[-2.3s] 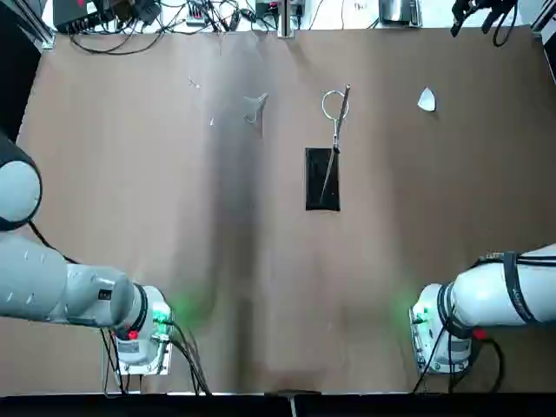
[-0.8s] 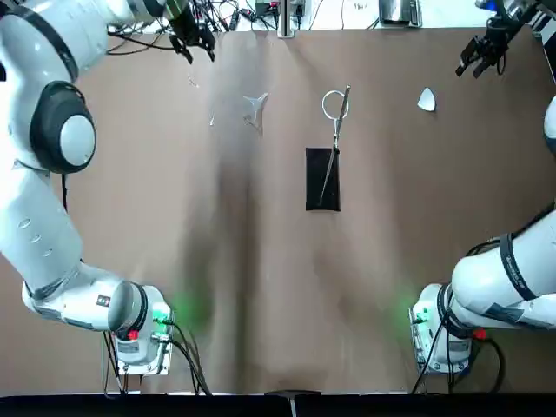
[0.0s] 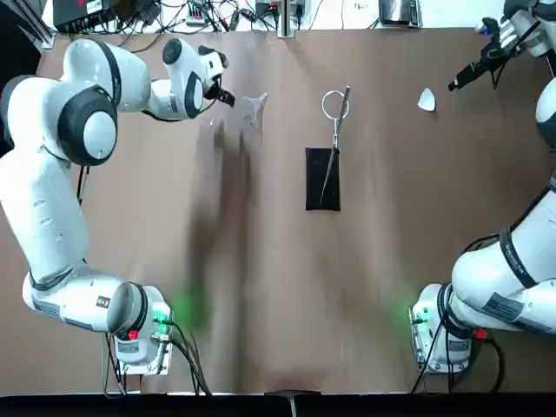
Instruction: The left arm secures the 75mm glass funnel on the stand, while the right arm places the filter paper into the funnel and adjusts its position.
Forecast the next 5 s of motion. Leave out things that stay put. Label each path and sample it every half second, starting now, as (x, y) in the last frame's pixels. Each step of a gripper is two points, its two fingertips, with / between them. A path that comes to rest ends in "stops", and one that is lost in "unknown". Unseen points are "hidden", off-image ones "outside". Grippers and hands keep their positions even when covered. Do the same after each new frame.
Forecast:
white folded filter paper: (427, 100) (427, 100) (427, 100) (427, 100) (429, 101) (430, 101) (433, 94) (444, 80) (448, 66) (444, 60) (443, 57)
left gripper: (232, 107)/(234, 102) (239, 108)/(241, 102) (243, 107)/(244, 101) (242, 105)/(245, 100) (233, 105)/(245, 95) (229, 106)/(246, 91) (238, 108)/(252, 83) (244, 109)/(254, 87) (247, 104)/(255, 86) (250, 98)/(254, 88) (250, 97)/(254, 90)
right gripper: (449, 87)/(452, 90) (442, 96)/(444, 99) (433, 98)/(435, 101) (428, 100)/(430, 103) (430, 99)/(432, 103) (432, 98)/(434, 102) (434, 92)/(437, 95) (445, 78)/(449, 82) (451, 66)/(454, 69) (446, 60)/(450, 63) (446, 58)/(450, 61)

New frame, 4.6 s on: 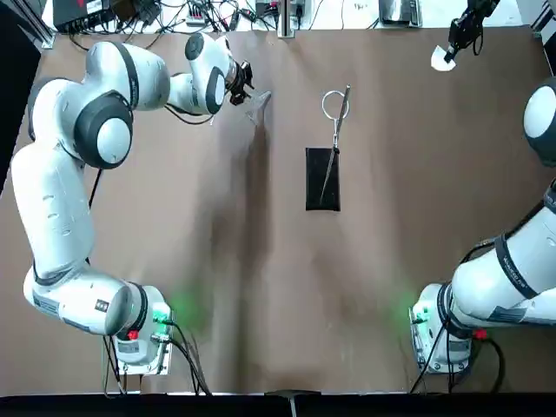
clear glass funnel: (256, 107) (257, 106) (257, 106) (257, 105) (257, 98) (256, 90) (254, 88) (254, 87) (255, 78) (256, 70) (259, 68)
left gripper: (250, 97)/(254, 89) (250, 97)/(254, 90) (250, 96)/(253, 91) (250, 94)/(253, 91) (251, 84)/(253, 82) (251, 74)/(253, 72) (249, 71)/(252, 70) (248, 71)/(251, 69) (247, 62)/(251, 60) (247, 53)/(250, 50) (249, 48)/(253, 45)

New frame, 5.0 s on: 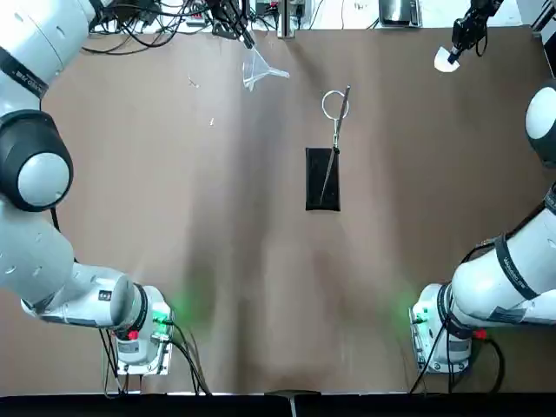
clear glass funnel: (259, 68) (257, 67) (255, 65) (258, 59) (262, 51) (271, 37) (286, 21) (309, 21) (323, 26) (329, 25) (332, 29)
left gripper: (249, 48)/(253, 45) (247, 44)/(250, 42) (247, 44)/(250, 40) (250, 39)/(254, 35) (254, 33)/(257, 30) (262, 24)/(265, 20) (274, 13)/(278, 9) (296, 17)/(299, 13) (308, 24)/(312, 20) (313, 23)/(317, 19) (316, 27)/(319, 23)

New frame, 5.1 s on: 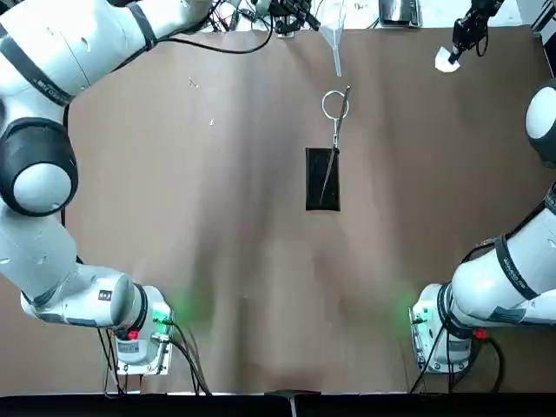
clear glass funnel: (333, 31) (333, 52) (334, 57) (333, 65) (336, 73) (337, 80) (338, 86) (339, 91) (338, 96) (336, 100) (337, 102)
white folded filter paper: (446, 60) (446, 60) (444, 62) (424, 51) (401, 45) (386, 37) (378, 28) (371, 31) (357, 39) (352, 50) (353, 51)
left gripper: (316, 30)/(320, 25) (318, 51)/(321, 46) (320, 61)/(322, 56) (319, 69)/(322, 64) (322, 77)/(326, 72) (323, 84)/(327, 80) (324, 91)/(328, 87) (325, 96)/(328, 92) (325, 101)/(328, 96) (324, 104)/(328, 100) (325, 108)/(328, 104)
right gripper: (448, 61)/(452, 63) (448, 61)/(452, 64) (447, 63)/(450, 65) (428, 52)/(432, 55) (405, 47)/(409, 50) (390, 41)/(393, 43) (384, 31)/(387, 34) (376, 34)/(379, 37) (362, 42)/(366, 44) (357, 52)/(361, 55) (357, 54)/(361, 56)

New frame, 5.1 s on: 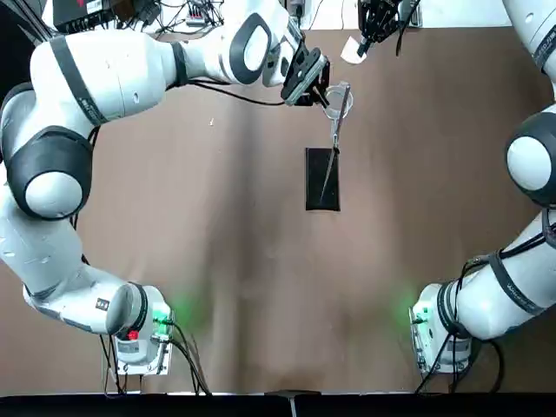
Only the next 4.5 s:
white folded filter paper: (353, 51) (352, 55) (349, 63) (343, 81) (336, 102) stops
left gripper: (325, 109)/(328, 104) (323, 114)/(331, 104) (313, 115)/(332, 92) (301, 109)/(322, 77) (296, 94)/(306, 67) (288, 81)/(290, 77) (270, 85)/(273, 80) (230, 75)/(243, 77) (175, 58)/(202, 70) (132, 51)/(163, 64)
right gripper: (357, 54)/(361, 56) (357, 57)/(360, 60) (354, 65)/(357, 68) (348, 78)/(352, 80) (347, 83)/(355, 86) (370, 72)/(379, 75) (425, 52)/(435, 54) (446, 40)/(462, 42) (451, 37)/(473, 38) (450, 34)/(478, 34)

